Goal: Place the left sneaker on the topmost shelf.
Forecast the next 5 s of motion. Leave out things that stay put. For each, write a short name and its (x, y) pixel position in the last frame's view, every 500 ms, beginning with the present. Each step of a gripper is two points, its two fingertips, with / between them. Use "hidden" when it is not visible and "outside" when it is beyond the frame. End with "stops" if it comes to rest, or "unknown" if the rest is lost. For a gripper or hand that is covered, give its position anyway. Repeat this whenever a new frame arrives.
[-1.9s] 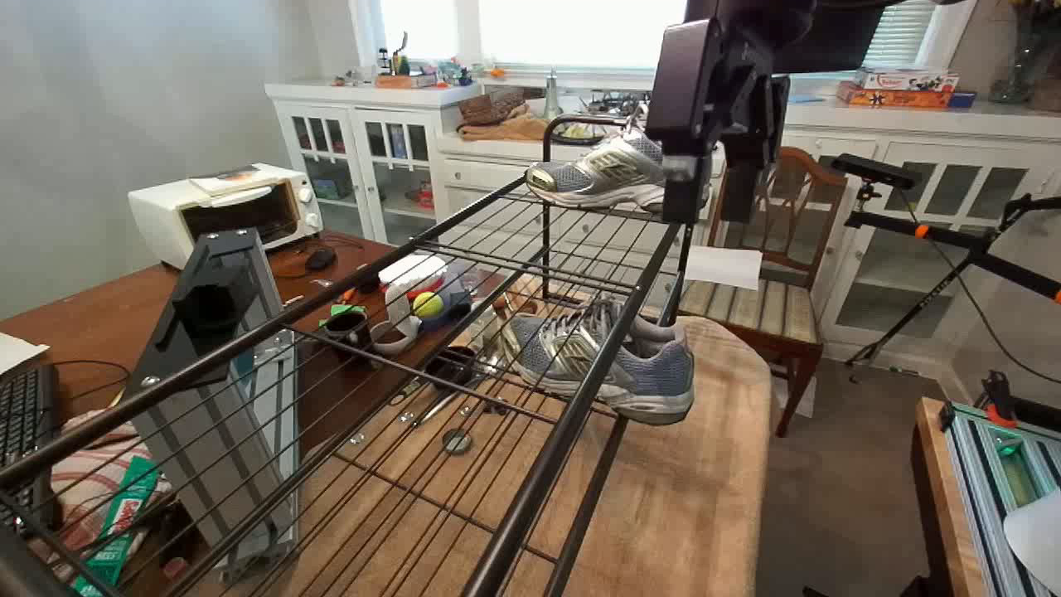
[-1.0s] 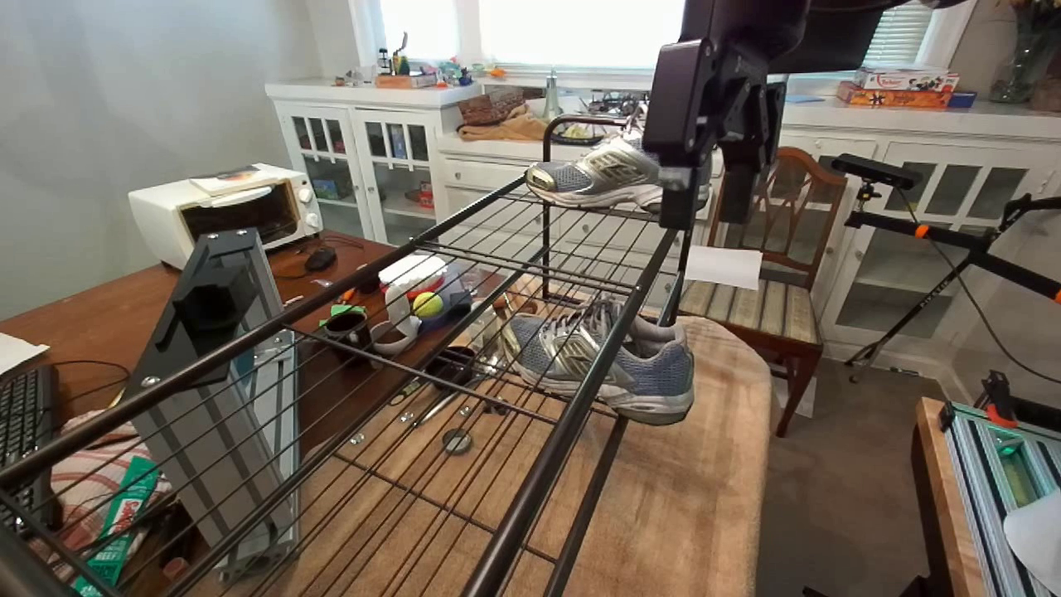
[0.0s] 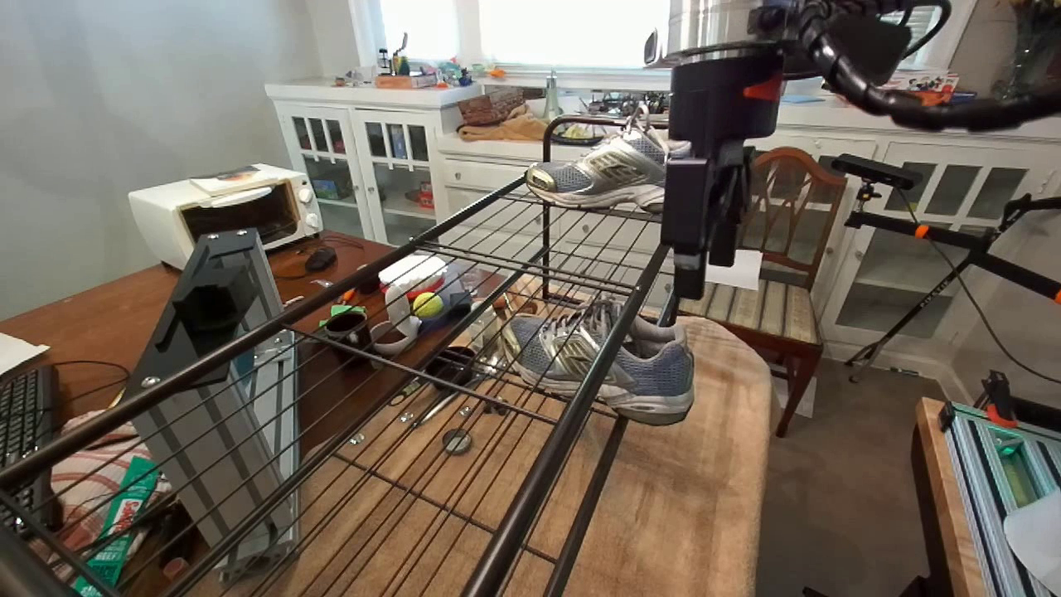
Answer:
gray and white sneaker: (599, 362) (599, 362) (599, 362) (599, 362) (599, 362) (599, 362) (599, 362) (599, 362) (605, 363) (625, 364) (653, 368)
gripper: (720, 265)/(690, 296) (687, 293)/(687, 339) (684, 297)/(692, 346) (689, 310)/(699, 361) (700, 327)/(715, 378) (702, 324)/(735, 384) (676, 322)/(715, 387) (660, 336)/(703, 402) (665, 357)/(685, 390) (689, 379)/(692, 388) (700, 402)/(700, 411)

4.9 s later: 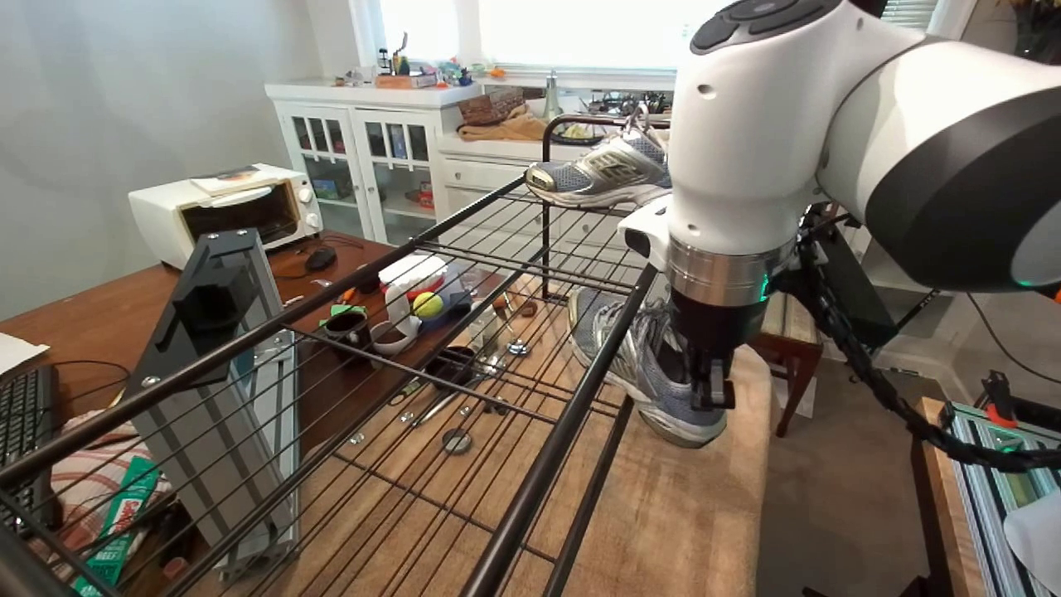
gray and white sneaker: (645, 365) (675, 375) (705, 376) (735, 363) (760, 341) (781, 312) (766, 261) (749, 207) (694, 186) (639, 169) (622, 189)
gripper: (698, 395)/(699, 403) (702, 409)/(700, 417) (721, 405)/(715, 412) (753, 390)/(747, 397) (794, 362)/(789, 370) (850, 325)/(851, 334) (889, 276)/(897, 285) (854, 205)/(864, 211) (801, 164)/(811, 169) (737, 163)/(746, 168) (702, 183)/(710, 188)

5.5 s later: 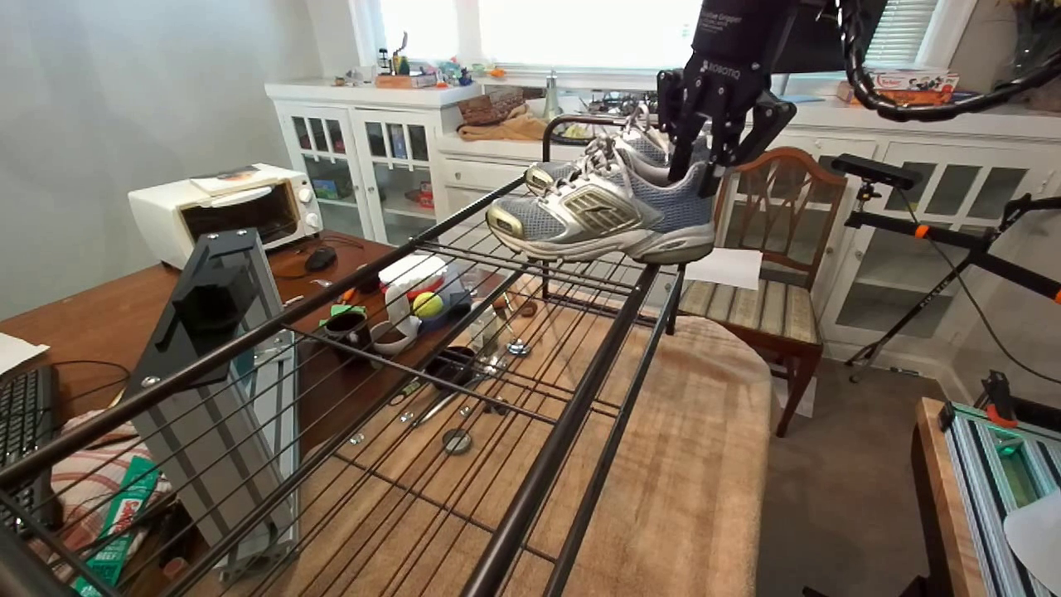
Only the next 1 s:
gripper: (677, 179)/(704, 194) (661, 133)/(713, 171) (691, 105)/(717, 143)

